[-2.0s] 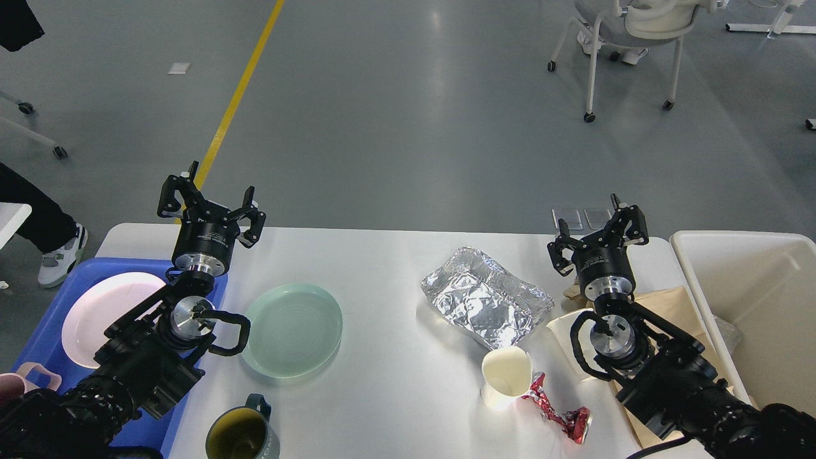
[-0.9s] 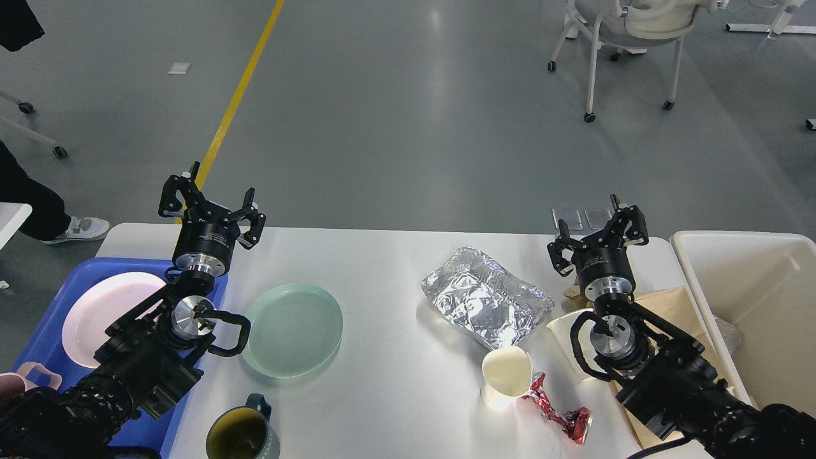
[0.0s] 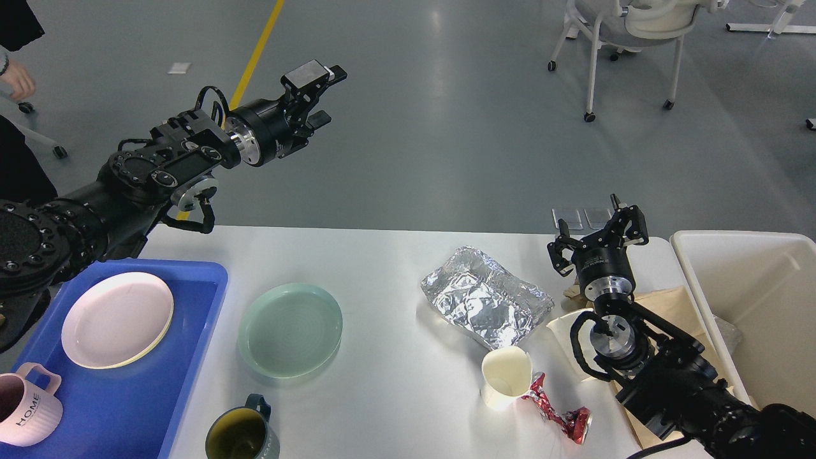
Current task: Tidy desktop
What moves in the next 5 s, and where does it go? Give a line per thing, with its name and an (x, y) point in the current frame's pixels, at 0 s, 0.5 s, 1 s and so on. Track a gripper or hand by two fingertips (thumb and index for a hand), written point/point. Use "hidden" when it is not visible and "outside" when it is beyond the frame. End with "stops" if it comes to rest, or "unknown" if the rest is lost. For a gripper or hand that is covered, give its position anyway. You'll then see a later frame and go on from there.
bystander's hand: (10, 93)/(19, 101) outside outside outside outside outside (2, 64)/(8, 70) (1, 75)/(6, 83) (0, 72)/(4, 81) (1, 76)/(5, 85) outside
robot's left gripper: (342, 71)/(326, 112) (363, 104)/(320, 116) (381, 232)/(336, 248) (326, 171)/(279, 191) (324, 193)/(277, 213) (327, 204)/(279, 224) (327, 207)/(280, 227) (328, 229)/(282, 249) (311, 289)/(259, 312) (226, 412)/(166, 410) (238, 433)/(186, 430)

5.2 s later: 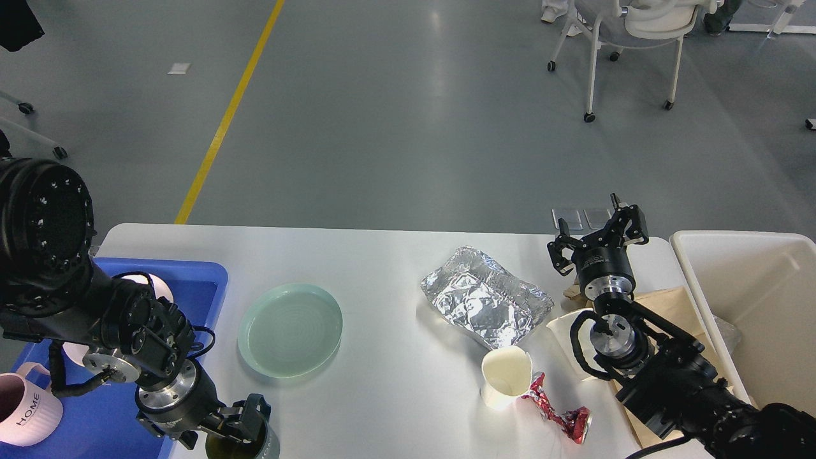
teal HOME mug: (242, 432) (246, 436) (248, 440) (232, 385) (199, 313) (158, 373) (130, 411) (117, 409) (106, 411) stops
bystander's hand: outside outside (1, 108)/(4, 119) outside outside (3, 19)/(11, 32) (3, 22)/(12, 36) outside outside outside outside
robot's left gripper: (244, 439)/(194, 437) outside outside (195, 415)/(195, 415) (196, 292)/(196, 292) (130, 392)/(130, 392) (96, 419)/(96, 419) (92, 416)/(92, 416) (79, 422)/(75, 422) (104, 410)/(38, 414) (56, 396)/outside

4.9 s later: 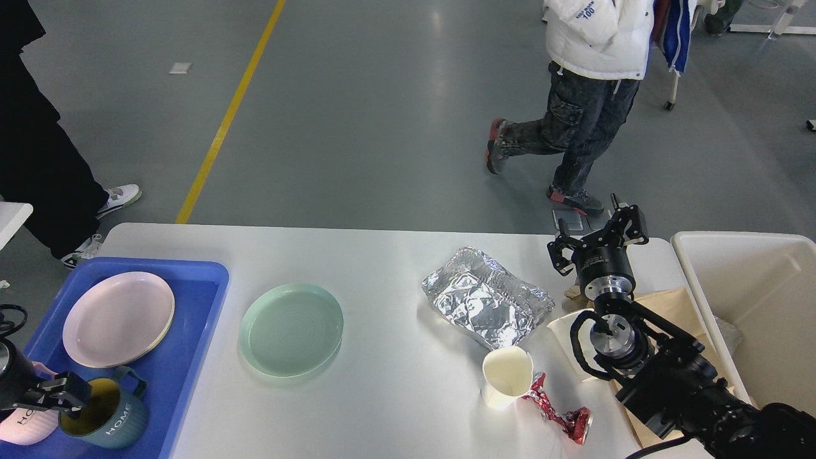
pale green plate: (291, 330) (291, 330) (291, 330) (291, 330) (291, 330) (292, 331) (300, 341) (277, 339) (203, 324) (128, 308) (93, 299)
robot's left gripper: (66, 407)/outside (139, 291)/(72, 320) (235, 316)/(187, 346) (268, 338)/(230, 373) (252, 341)/(224, 369) (253, 351)/(242, 362) (254, 367)/(254, 367) (227, 363)/(227, 363) (102, 288)/(102, 288) (42, 322)/(42, 322) (23, 326)/(23, 326)

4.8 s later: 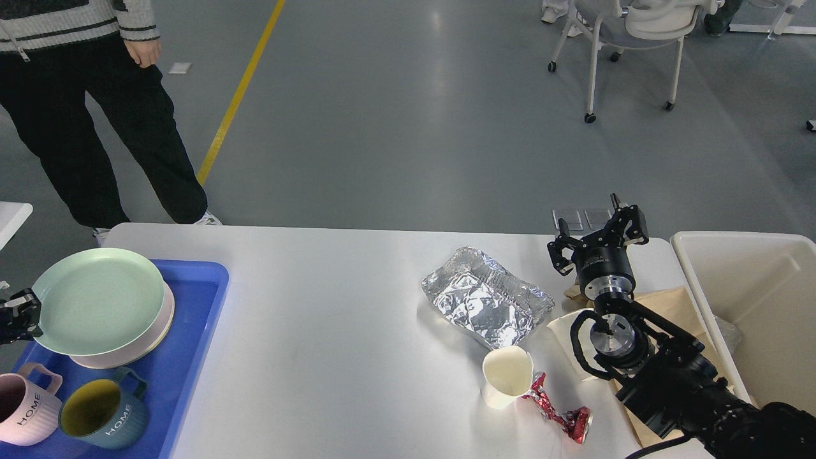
pale green plate: (97, 301) (86, 295) (112, 301) (114, 308) (115, 315) stops
bystander's hand: (134, 60)/(143, 68) (153, 57)/(161, 64) (109, 72)/(118, 80) (66, 82)/(75, 90) (24, 92)/(32, 99) (9, 97)/(25, 105) (9, 90)/(32, 87) outside outside (3, 94)/(25, 107) (3, 97)/(18, 108)
robot's left gripper: (29, 329)/(29, 329) (26, 328)/(26, 328) (60, 332)/(56, 335) (71, 328)/(43, 352) (80, 314)/(36, 353) (82, 236)/(53, 280) (88, 208)/(67, 253) (91, 178)/(76, 226) (110, 138)/(127, 189) (109, 114)/(156, 154) (110, 119)/(163, 152)

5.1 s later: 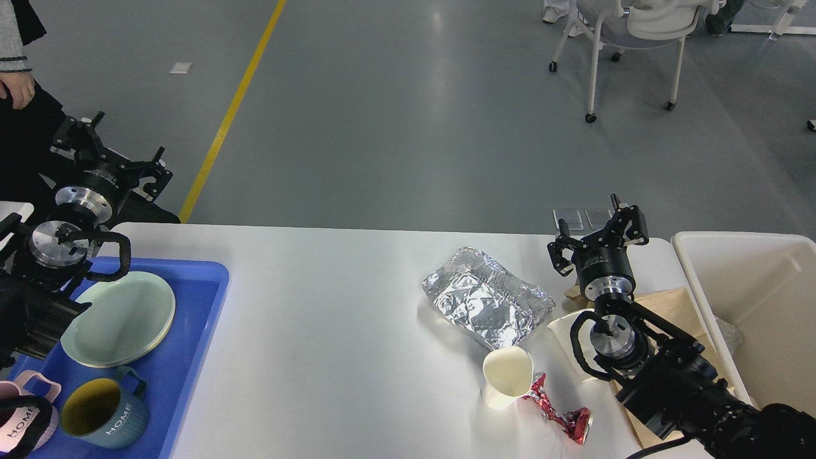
robot's left gripper: (108, 119)/(161, 150) (187, 137)/(234, 166) (177, 176)/(226, 200) (173, 184)/(225, 205) stops
robot's right gripper: (614, 196)/(567, 219) (614, 196)/(567, 219) (614, 196)/(567, 219) (614, 196)/(567, 219) (614, 196)/(567, 219) (614, 196)/(567, 219) (614, 197)/(567, 219) (617, 197)/(570, 219) (606, 188)/(560, 211) (602, 200)/(557, 221) (596, 201)/(554, 226)

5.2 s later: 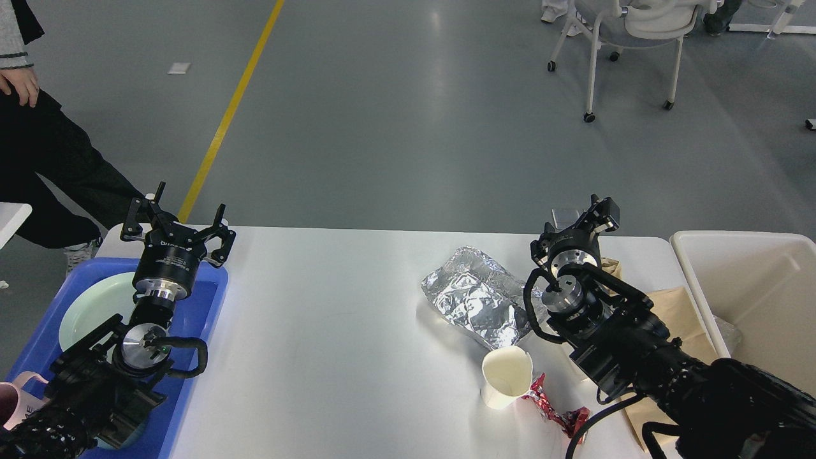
flat brown paper bag: (660, 365) (660, 365) (660, 365) (660, 365) (660, 365) (660, 365) (660, 365) (660, 365) (661, 369) (667, 381) (683, 372)
robot's right gripper: (596, 199)/(554, 224) (599, 205)/(558, 231) (558, 167)/(519, 196) (612, 70)/(591, 116) (654, 70)/(659, 115) (572, 116)/(602, 144) (585, 290)/(641, 301) (653, 332)/(714, 349) (686, 350)/(738, 373) (692, 376)/(692, 376) (727, 353)/(727, 353)

